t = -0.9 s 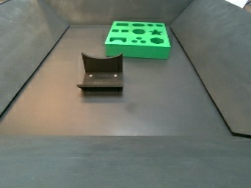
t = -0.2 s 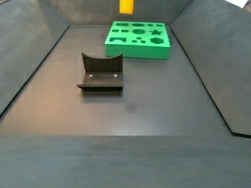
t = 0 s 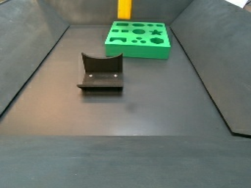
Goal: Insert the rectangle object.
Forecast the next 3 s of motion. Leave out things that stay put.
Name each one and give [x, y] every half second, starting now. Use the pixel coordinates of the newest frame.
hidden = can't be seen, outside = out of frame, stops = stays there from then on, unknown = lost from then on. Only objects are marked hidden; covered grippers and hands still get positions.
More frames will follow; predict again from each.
yellow rectangular peg: [124, 6] [123, 10] [122, 11] [125, 12] [125, 12] [125, 13] [126, 15]

